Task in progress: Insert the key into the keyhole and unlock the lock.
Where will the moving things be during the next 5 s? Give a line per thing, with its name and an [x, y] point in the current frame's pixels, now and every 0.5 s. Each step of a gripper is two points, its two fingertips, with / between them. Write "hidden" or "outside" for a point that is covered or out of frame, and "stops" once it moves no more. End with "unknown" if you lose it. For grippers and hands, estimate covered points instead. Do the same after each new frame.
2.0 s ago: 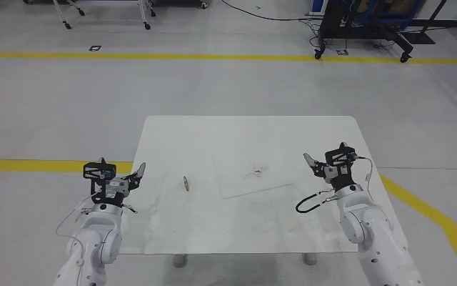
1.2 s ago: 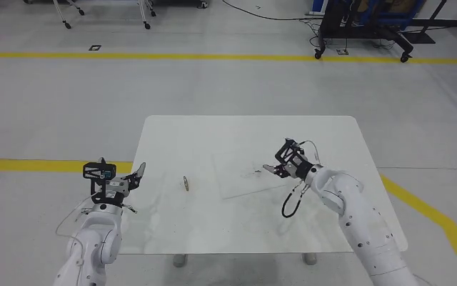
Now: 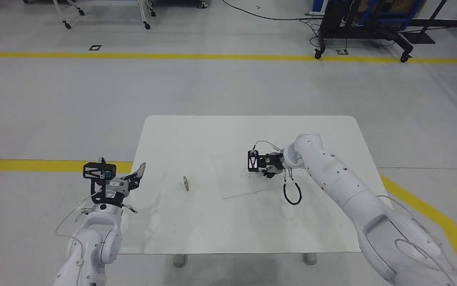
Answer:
small silver key: hidden hidden [251, 164] [252, 164] [252, 157] [242, 158] [229, 162] [224, 169] [218, 171] [215, 171] [211, 169]
robot's left gripper: [104, 159]/[150, 164] [104, 159]/[150, 164] [104, 159]/[150, 164] [104, 159]/[150, 164] [159, 157]/[185, 172] [192, 171]/[201, 180] [210, 173]/[207, 175] [215, 175]/[215, 178] [216, 175]/[216, 177] [217, 175]/[217, 175] [213, 173]/[213, 173]
robot's right gripper: [256, 175]/[256, 166] [255, 172]/[255, 172] [248, 166]/[248, 165] [252, 163]/[252, 163] [255, 154]/[255, 153] [250, 157]/[250, 157] [232, 157]/[232, 157] [226, 165]/[226, 165] [218, 168]/[218, 168] stops

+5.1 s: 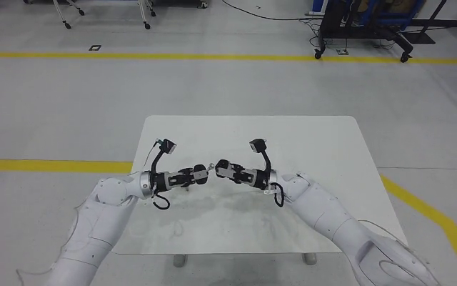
small silver key: [210, 168] [214, 191] [215, 198] [214, 199] [224, 183] [242, 162] [255, 151] stops
robot's left gripper: [210, 173]/[210, 173] [212, 196]/[212, 196] [214, 203]/[214, 203] [214, 204]/[214, 205] [200, 185]/[203, 190] [174, 182]/[200, 194] [180, 181]/[200, 189] [187, 179]/[194, 182] [189, 179]/[191, 180] [190, 178]/[191, 179] [188, 176]/[188, 176]
robot's right gripper: [219, 171]/[217, 167] [228, 188]/[227, 178] [220, 195]/[220, 193] [215, 198]/[215, 198] [223, 184]/[223, 184] [259, 151]/[259, 151] stops

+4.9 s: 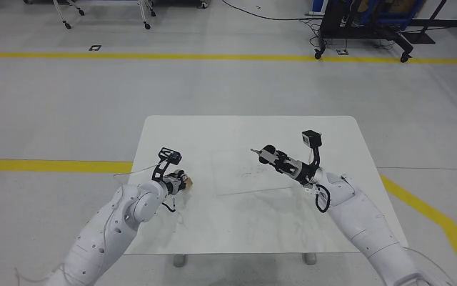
small silver key: [255, 151] [255, 151] [246, 146] [238, 140] [232, 141] [229, 146] [226, 152] [223, 159] [224, 158] stops
brass padlock: [187, 182] [193, 179] [199, 171] [205, 163] [209, 157] [212, 154] [214, 151] [216, 150] stops
robot's left gripper: [187, 176]/[187, 176] [194, 173]/[195, 173] [210, 177]/[210, 177] [217, 158]/[217, 158] [217, 153]/[217, 153] [217, 150]/[217, 149] [221, 147]/[221, 146] stops
robot's right gripper: [260, 151]/[260, 151] [259, 151]/[259, 151] [263, 133]/[263, 132] [243, 139]/[243, 139] [229, 145]/[229, 145] [226, 150]/[226, 150] [232, 152]/[232, 152] [228, 161]/[228, 161] [228, 159]/[228, 159] stops

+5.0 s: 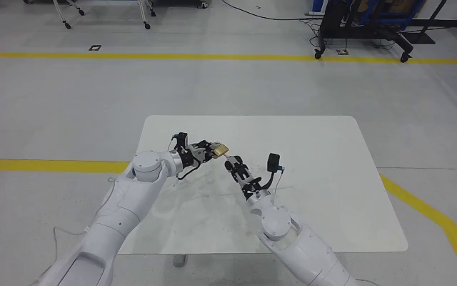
small silver key: [226, 156] [225, 154] [224, 153] [218, 148] [218, 150] [221, 150] [219, 154] [224, 161] [238, 171] [251, 172] [253, 172]
brass padlock: [219, 149] [218, 148] [217, 148] [214, 141] [214, 143] [215, 143] [214, 145] [220, 151] [235, 162] [246, 166] [246, 168]
robot's left gripper: [222, 145]/[222, 145] [224, 146]/[224, 146] [221, 143]/[221, 143] [217, 135]/[217, 135] [218, 136]/[218, 136] [219, 136]/[219, 136] [216, 135]/[216, 135] [226, 144]/[226, 144] [232, 148]/[232, 147] [243, 163]/[245, 163] [221, 153]/[247, 144]
robot's right gripper: [229, 156]/[229, 156] [227, 156]/[227, 156] [224, 147]/[229, 161] [229, 143]/[216, 170] [220, 150]/[218, 153] [222, 150]/[221, 150] [229, 142]/[221, 155] [275, 136]/[251, 157] [280, 132]/[254, 154] [314, 136]/[283, 148] [309, 136]/[283, 147]

